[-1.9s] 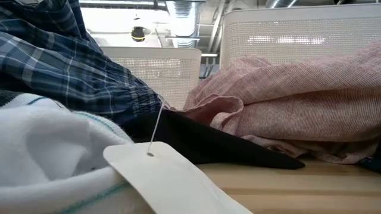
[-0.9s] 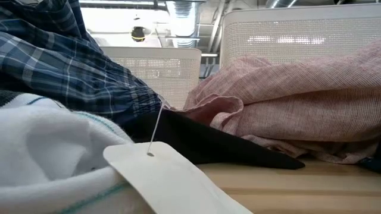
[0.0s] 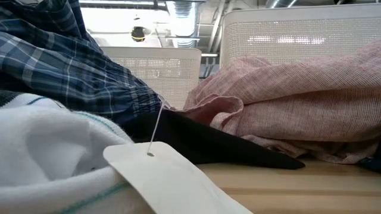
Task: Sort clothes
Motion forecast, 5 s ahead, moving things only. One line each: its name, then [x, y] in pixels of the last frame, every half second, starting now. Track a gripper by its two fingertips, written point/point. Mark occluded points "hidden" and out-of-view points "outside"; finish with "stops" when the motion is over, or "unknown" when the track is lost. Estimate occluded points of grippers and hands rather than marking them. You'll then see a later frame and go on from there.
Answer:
robot's left gripper: [92, 57]/[92, 57] [92, 57]/[92, 57] [92, 57]/[92, 57] [92, 57]/[92, 57] [93, 52]/[93, 52] [89, 30]/[88, 30] outside outside outside outside outside

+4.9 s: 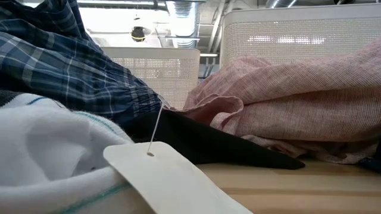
blue plaid shorts: [63, 68] [63, 70] [63, 71] [66, 85] [69, 91] [74, 73] [83, 54] [111, 30] [124, 18] [126, 12] [130, 16]
robot's left gripper: outside outside [85, 30]/[30, 19] [76, 88]/[19, 99] [70, 136]/[21, 155] [56, 87]/[54, 87] outside outside outside outside outside

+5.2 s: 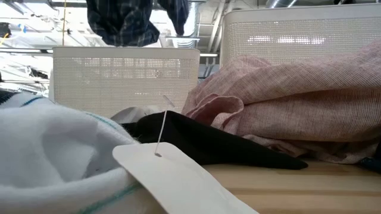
blue plaid shorts: [132, 18] [136, 40] hidden hidden hidden hidden hidden hidden hidden hidden hidden
black garment: [175, 140] [175, 140] [175, 140] [175, 140] [175, 140] [175, 140] [175, 140] [175, 140] [174, 140] [168, 137] [162, 134]
white socks with teal stripes and tag: [89, 162] [89, 162] [89, 162] [89, 162] [89, 162] [89, 162] [89, 162] [89, 162] [90, 162] [94, 162] [98, 163]
robot's left gripper: outside [149, 10]/[150, 11] [146, 49]/[147, 49] [141, 31]/[144, 29] outside outside [27, 3]/outside outside outside outside outside

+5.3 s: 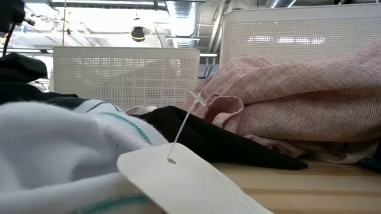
black garment: [158, 132] [110, 98] [117, 68] [122, 31] [123, 30] [124, 29] [133, 33] [144, 40] stops
pink striped shirt: [289, 107] [289, 107] [289, 107] [289, 107] [289, 107] [289, 107] [289, 107] [289, 107] [287, 107] [284, 108] [280, 108]
white perforated basket: [310, 77] [310, 77] [310, 77] [310, 77] [310, 77] [310, 77] [310, 77] [310, 77] [305, 78] [295, 81] [285, 83]
robot's left gripper: outside outside outside outside outside outside outside/[146, 0] [152, 12]/[155, 13] [153, 13]/[155, 14] [151, 14]/[153, 15] [150, 16]/[152, 17]
robot's right gripper: outside outside outside outside [317, 6]/[315, 11] [317, 0]/[314, 5] outside outside [304, 5]/[292, 20] [295, 41]/[294, 42] [276, 56]/[276, 56]

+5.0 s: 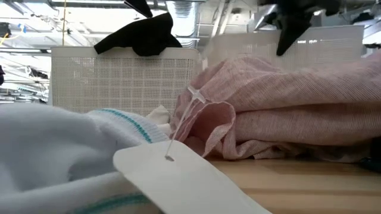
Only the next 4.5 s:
pink striped shirt: [280, 108] [273, 106] stops
robot's left gripper: [150, 16]/[152, 17] [146, 20]/[147, 20] [144, 22]/[145, 22] outside outside [152, 33]/[150, 37] [151, 80]/[150, 81] [148, 100]/[148, 100] [143, 24]/[145, 21] outside
robot's right gripper: [276, 56]/[276, 56] [263, 50]/[263, 50] [267, 55]/[263, 57] outside/[244, 6] outside outside outside outside outside [126, 27]/[132, 32]

